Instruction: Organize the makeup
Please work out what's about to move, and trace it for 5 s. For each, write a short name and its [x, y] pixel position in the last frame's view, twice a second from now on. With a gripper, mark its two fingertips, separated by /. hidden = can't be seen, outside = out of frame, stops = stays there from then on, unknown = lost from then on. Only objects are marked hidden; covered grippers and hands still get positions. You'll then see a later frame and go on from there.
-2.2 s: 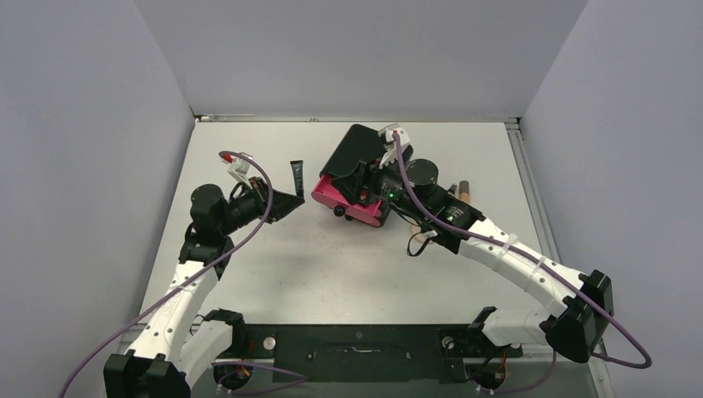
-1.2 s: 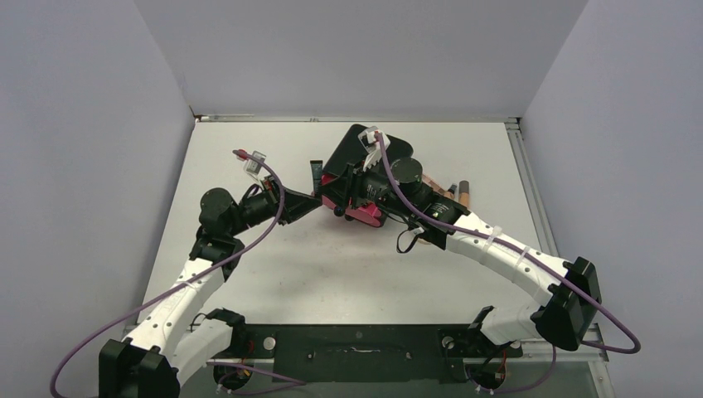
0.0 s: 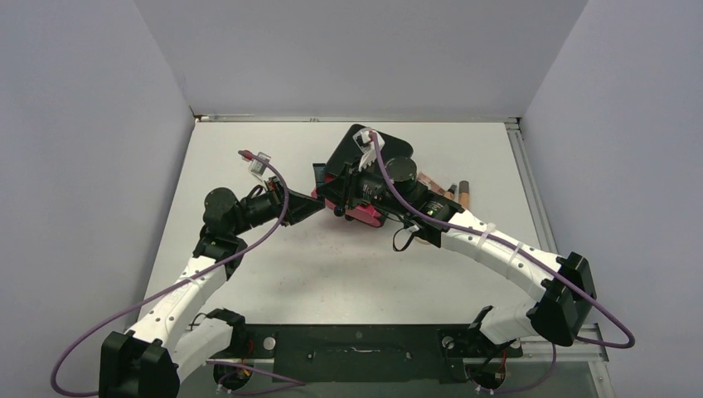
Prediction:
slim black makeup tube: [320, 181] [323, 181] hidden hidden hidden hidden hidden hidden hidden [356, 195] [356, 195]
robot's left gripper: [323, 201]/[324, 203] [322, 204]/[326, 206] [306, 201]/[314, 204] [277, 203]/[293, 197] [246, 207]/[272, 197] [265, 211]/[289, 207] [272, 209]/[293, 208] [278, 210]/[297, 211] [280, 213]/[299, 213] [287, 219]/[306, 217] [306, 227]/[326, 223]
robot's right gripper: [318, 188]/[321, 186] [320, 187]/[323, 185] [341, 182]/[345, 180] [353, 182]/[357, 180] [349, 183]/[353, 180] [350, 190]/[354, 186] [347, 194]/[351, 189] [347, 197]/[351, 192] [344, 196]/[350, 189] [334, 182]/[348, 170] [392, 118]/[427, 117]

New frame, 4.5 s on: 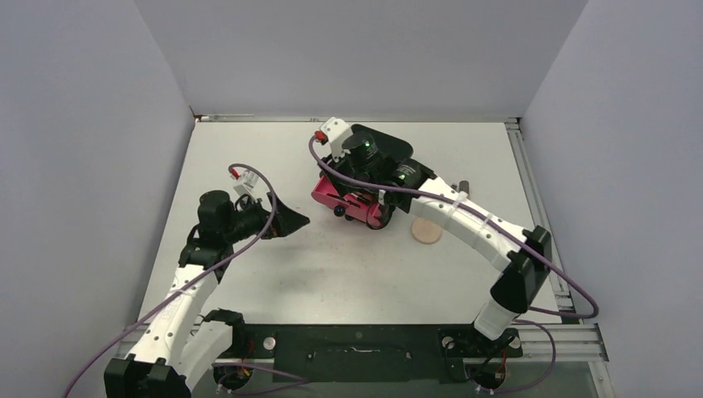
black organizer with pink drawers: [365, 175] [365, 175] [365, 175] [365, 175] [365, 176] [362, 181] [344, 193] [340, 194] [337, 195] stops
pink drawer with black knob: [348, 198] [348, 198] [349, 197] [349, 197] [350, 197] [351, 201] [340, 211] [335, 212] [330, 213] stops
pink drawer with black knob: [351, 208] [351, 208] [351, 208] [351, 208] [351, 209] [350, 214] [339, 224] [334, 225] [330, 226] stops
robot's left gripper: [290, 220]/[309, 218] [308, 227]/[328, 223] [323, 220]/[341, 217] [335, 213]/[345, 212] [339, 210]/[345, 209] [342, 207]/[348, 206] [330, 218]/[336, 217] [320, 220]/[336, 218] [307, 226]/[330, 226] [307, 240]/[328, 242] [315, 234]/[331, 235]
robot's right gripper: [334, 178]/[350, 165] [399, 116]/[433, 117] [403, 120]/[428, 133] [387, 122]/[407, 134] [379, 131]/[395, 138] [366, 141]/[382, 143] [342, 153]/[358, 152] [336, 152]/[353, 154] [352, 140]/[373, 143] [351, 160]/[375, 159] [326, 179]/[349, 174]

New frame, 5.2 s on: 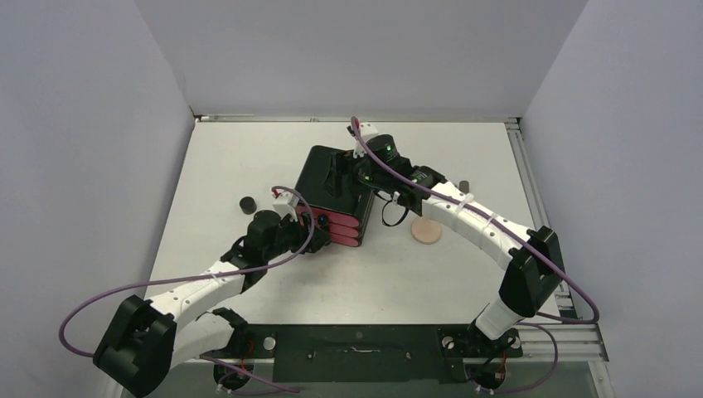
robot's left gripper: [318, 234]/[330, 235] [319, 227]/[329, 228] [322, 227]/[328, 227] [313, 244]/[319, 244] [308, 249]/[319, 249] [300, 240]/[321, 241] [316, 225]/[337, 233] [331, 240]/[352, 252] [332, 241]/[353, 252] [338, 246]/[360, 258] [352, 238]/[378, 249]
robot's right gripper: [323, 187]/[347, 181] [319, 188]/[343, 182] [318, 184]/[340, 180] [319, 178]/[341, 176] [316, 179]/[339, 176] [331, 156]/[357, 153] [408, 145]/[435, 148] [409, 181]/[438, 176] [405, 188]/[432, 182] [395, 202]/[422, 197] [407, 177]/[434, 175]

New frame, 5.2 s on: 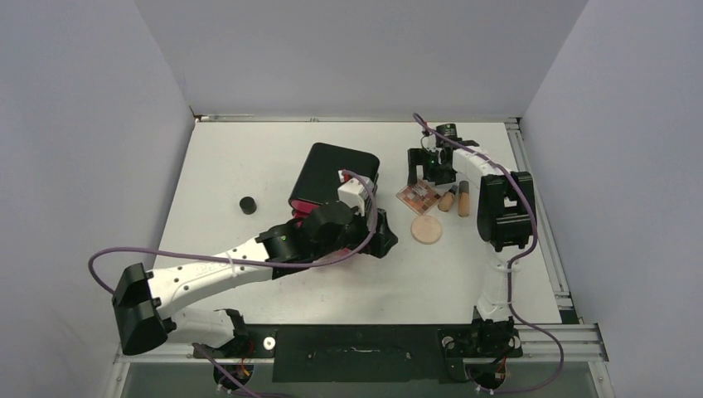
square eyeshadow palette: [418, 197] [417, 198] [416, 199] [415, 200] [414, 202] [415, 209] [416, 215] [414, 215] stops
robot's left gripper: [368, 228]/[396, 237] [397, 216]/[424, 217] [393, 218]/[416, 214] [400, 215]/[419, 210] [401, 214]/[416, 213] [400, 210]/[415, 209] [397, 228]/[412, 228] [398, 233]/[413, 232] stops
robot's right gripper: [408, 185]/[435, 184] [409, 185]/[430, 189] [410, 185]/[428, 190] [409, 189]/[425, 193] [411, 190]/[424, 194] [411, 185]/[424, 190] [414, 203]/[428, 208] [418, 211]/[435, 216] [418, 217]/[433, 222] [424, 214]/[428, 216] [423, 212]/[426, 213]

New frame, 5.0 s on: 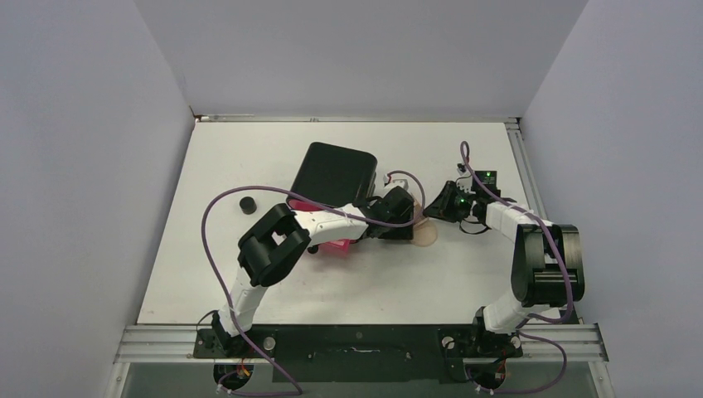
square eyeshadow palette: [410, 213] [409, 213] [409, 213] [410, 218] [412, 222] [413, 225] stops
robot's left gripper: [397, 235]/[412, 236] [397, 236]/[411, 237] [397, 236]/[411, 237] [396, 234]/[416, 236] [397, 226]/[419, 229] [398, 237]/[420, 240] [397, 245]/[419, 248] [396, 245]/[418, 250] [388, 224]/[414, 230] [386, 227]/[410, 233] [388, 231]/[411, 237]
robot's right gripper: [424, 212]/[426, 213] [422, 212]/[426, 214] [422, 213]/[425, 214] [423, 211]/[425, 213] [427, 220]/[429, 222] [430, 231]/[433, 233] [428, 238]/[430, 239] stops

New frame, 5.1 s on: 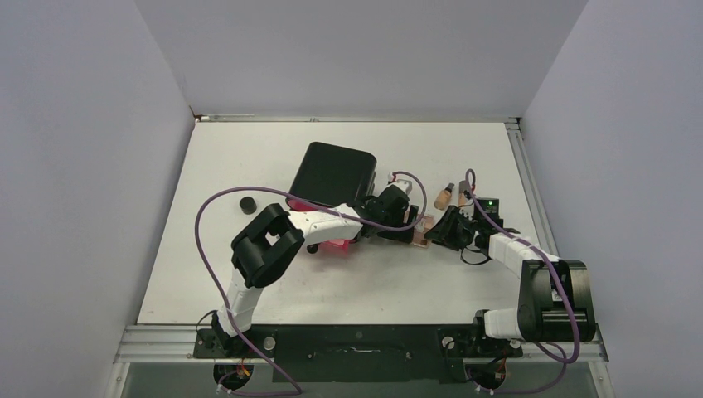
square eyeshadow palette: [414, 229] [413, 229] [413, 230] [413, 231] [412, 231] [412, 232] [411, 233] [411, 233] [413, 226] [416, 210] [413, 192]
robot's left gripper: [388, 231]/[411, 237] [389, 233]/[409, 238] [393, 235]/[409, 239] [394, 238]/[408, 242] [394, 238]/[407, 243] [393, 241]/[407, 246] [392, 241]/[408, 247] [396, 234]/[416, 241] [394, 227]/[415, 236] [377, 211]/[401, 219] [344, 202]/[366, 204]
robot's right gripper: [426, 235]/[433, 239] [426, 229]/[432, 233] [423, 231]/[429, 235] [423, 230]/[427, 233] [424, 228]/[427, 230] [421, 233]/[425, 235] [421, 232]/[424, 234] [422, 230]/[424, 231] [422, 230]/[425, 231] [429, 209]/[431, 211] [414, 193]/[416, 193]

